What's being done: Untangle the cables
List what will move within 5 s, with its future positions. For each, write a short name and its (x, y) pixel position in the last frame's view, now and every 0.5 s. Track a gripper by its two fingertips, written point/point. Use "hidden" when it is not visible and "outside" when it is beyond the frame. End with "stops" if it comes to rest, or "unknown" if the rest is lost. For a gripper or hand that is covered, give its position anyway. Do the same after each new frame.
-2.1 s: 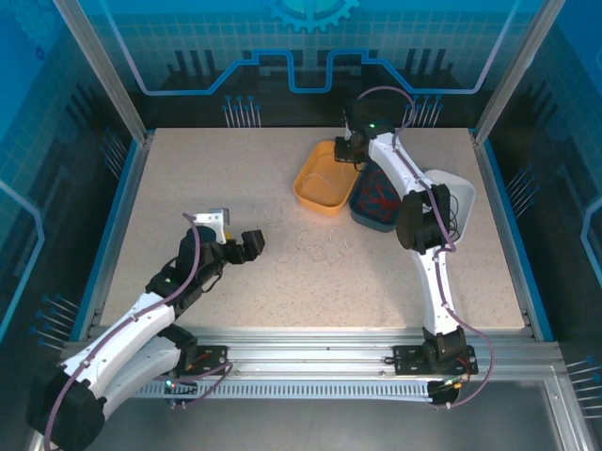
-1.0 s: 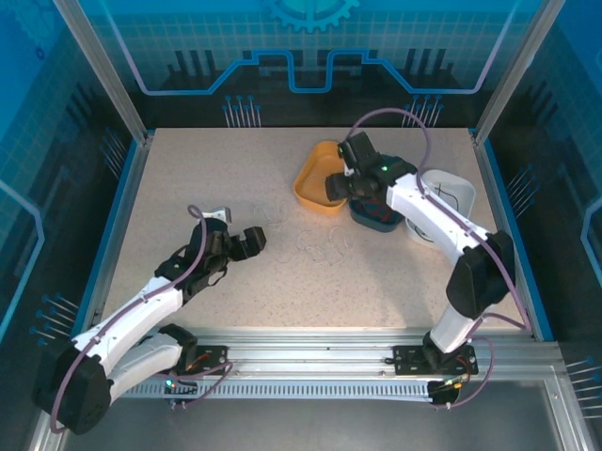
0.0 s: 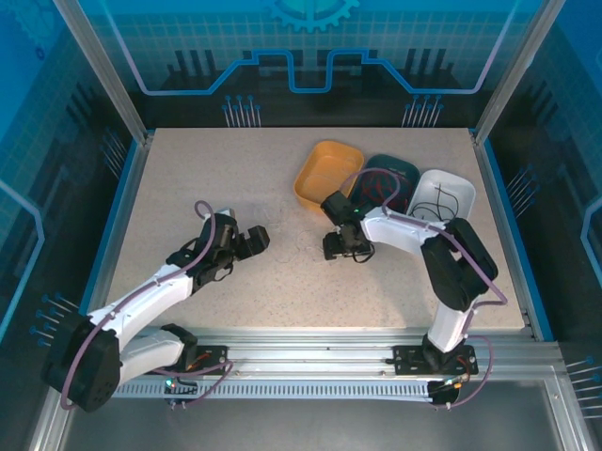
thin white cable: (329, 247) (329, 247) (328, 248) (325, 238) (321, 223) (319, 190) (324, 170) (325, 171) (322, 175) hidden hidden
robot's left gripper: (234, 246)/(262, 236) (234, 247)/(262, 236) (234, 248)/(262, 236) (233, 248)/(261, 237) (233, 249)/(261, 238) (233, 249)/(261, 238) (233, 251)/(262, 240) (233, 249)/(261, 238) (231, 250)/(259, 239) (231, 253)/(259, 241) (214, 260)/(241, 243)
robot's right gripper: (333, 254)/(354, 251) (332, 254)/(345, 252) (340, 261)/(342, 260) (337, 242)/(337, 242) (336, 229)/(336, 229) (334, 183)/(334, 183) (333, 156)/(333, 156) (329, 167)/(330, 167) (327, 169)/(335, 169) (328, 171)/(340, 170) (289, 198)/(304, 192)

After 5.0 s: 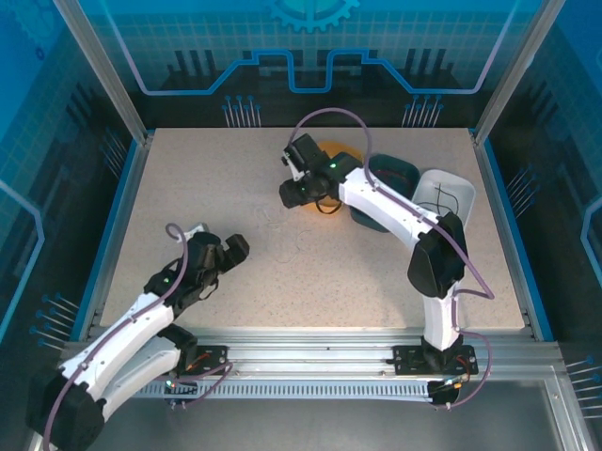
thin white cable: (282, 232) (282, 232) (282, 232) (282, 232) (286, 224) (294, 212) (305, 198) (317, 186) (328, 177) stops
robot's left gripper: (213, 260)/(240, 243) (202, 272)/(225, 251) stops
robot's right gripper: (288, 198)/(303, 193) (265, 232)/(286, 222) (263, 238)/(280, 230) (276, 237)/(276, 237) (276, 220)/(276, 220) (280, 202)/(280, 202) (290, 182)/(290, 182) (307, 163)/(307, 163) (323, 156)/(323, 156) (324, 154)/(324, 154) (323, 165)/(326, 165)

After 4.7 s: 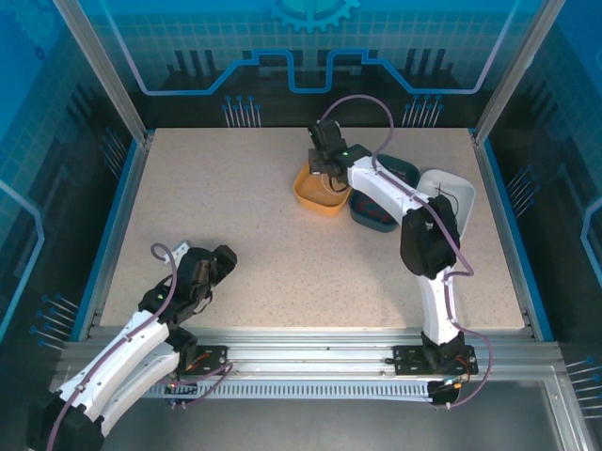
robot's left gripper: (203, 276)/(227, 254) (204, 276)/(228, 255) (203, 276)/(227, 255) (200, 268)/(227, 250) (191, 247)/(222, 235) (179, 229)/(214, 224) (184, 227)/(217, 225) (203, 218)/(233, 221) (201, 207)/(231, 208) stops
robot's right gripper: (323, 159)/(324, 159) (324, 168)/(329, 168) (322, 164)/(337, 164) (348, 190)/(375, 189) (388, 217)/(425, 222) (417, 218)/(454, 225) (419, 218)/(455, 224) (412, 214)/(447, 218) (402, 210)/(435, 212) (400, 214)/(432, 213) (398, 213)/(430, 212)

